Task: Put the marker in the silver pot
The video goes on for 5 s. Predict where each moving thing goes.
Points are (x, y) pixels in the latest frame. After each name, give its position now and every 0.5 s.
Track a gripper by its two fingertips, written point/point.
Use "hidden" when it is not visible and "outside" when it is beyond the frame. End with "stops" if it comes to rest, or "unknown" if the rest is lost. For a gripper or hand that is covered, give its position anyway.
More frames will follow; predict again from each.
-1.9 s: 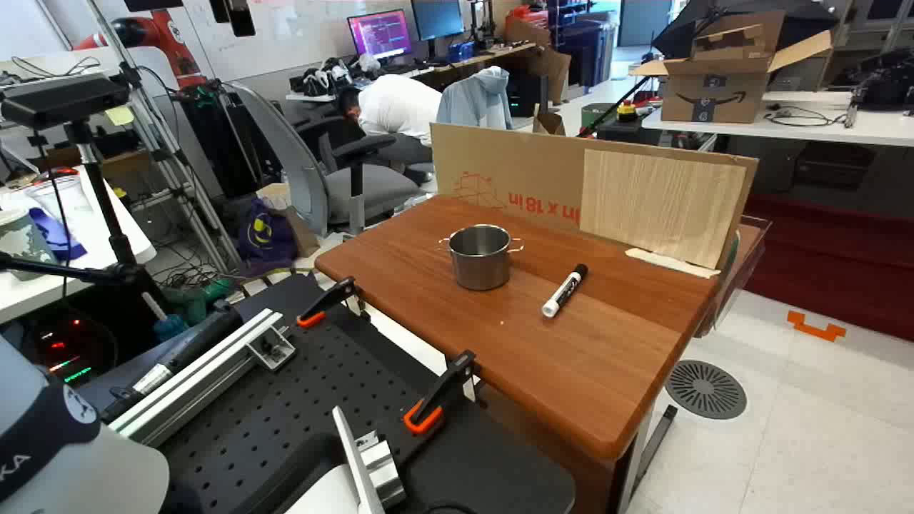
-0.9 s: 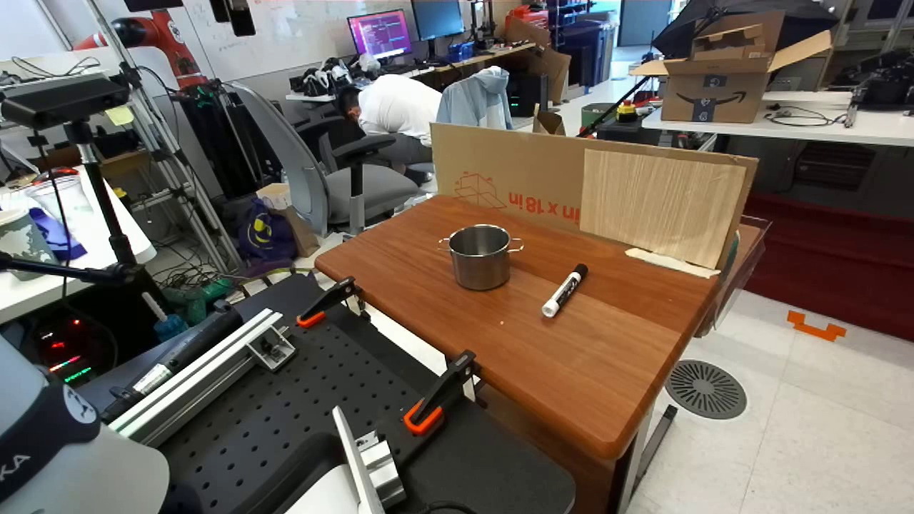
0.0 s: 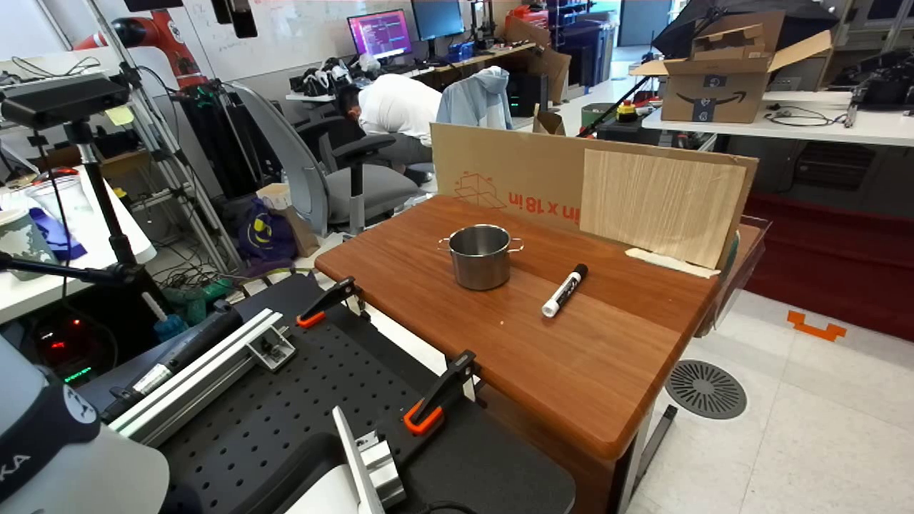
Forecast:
gripper: (248, 36)/(230, 24) (270, 69)/(250, 55) (343, 113)/(313, 97) (449, 132)/(399, 118) (549, 174)/(484, 160) (610, 231)/(537, 213) (633, 278)/(564, 257) (632, 282)/(571, 263) (615, 287)/(562, 269) (599, 278)/(576, 270) (598, 258)/(588, 255)

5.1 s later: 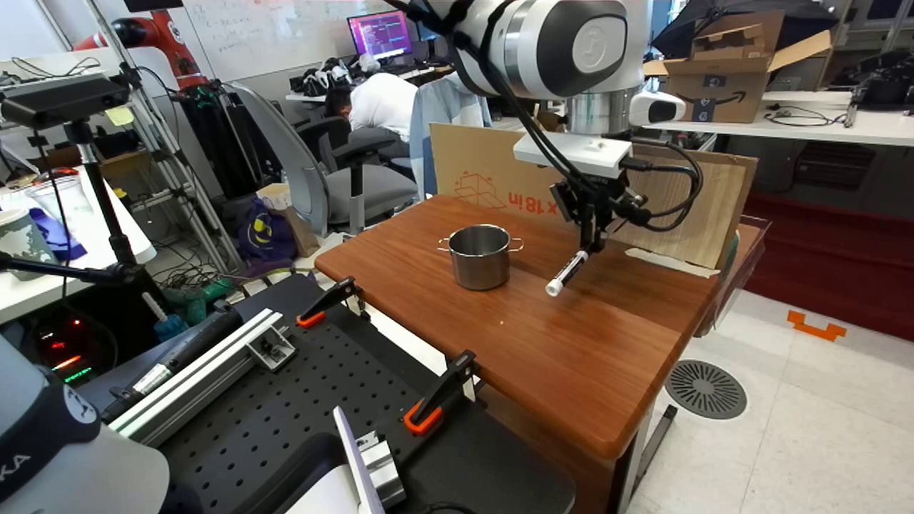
black and white marker: (570, 270) (556, 187) (535, 146) (519, 155) (493, 171) (476, 183) (471, 193) (473, 209) (481, 220) (486, 226) (489, 232)
gripper: (599, 250)/(588, 247) (590, 158)/(580, 157) (564, 112)/(555, 113) (547, 119)/(539, 120) (521, 135)/(514, 135) (502, 148)/(495, 147) (495, 159)/(488, 158) (498, 173)/(491, 172) (506, 182)/(500, 181) (513, 185)/(507, 185) (518, 194)/(512, 193)

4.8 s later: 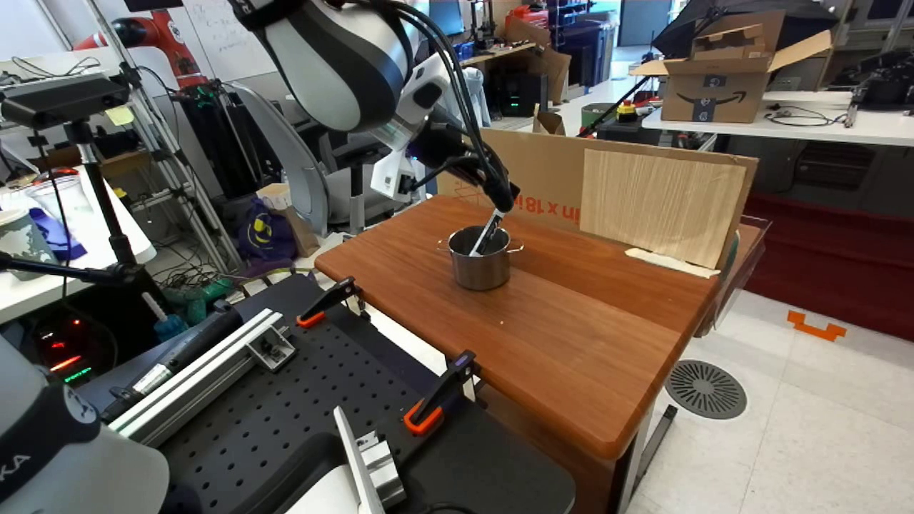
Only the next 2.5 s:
gripper: (515, 193)/(509, 192) (515, 201)/(509, 200) (514, 209)/(500, 206) (518, 201)/(490, 195) (517, 165)/(487, 161) (516, 166)/(487, 162)

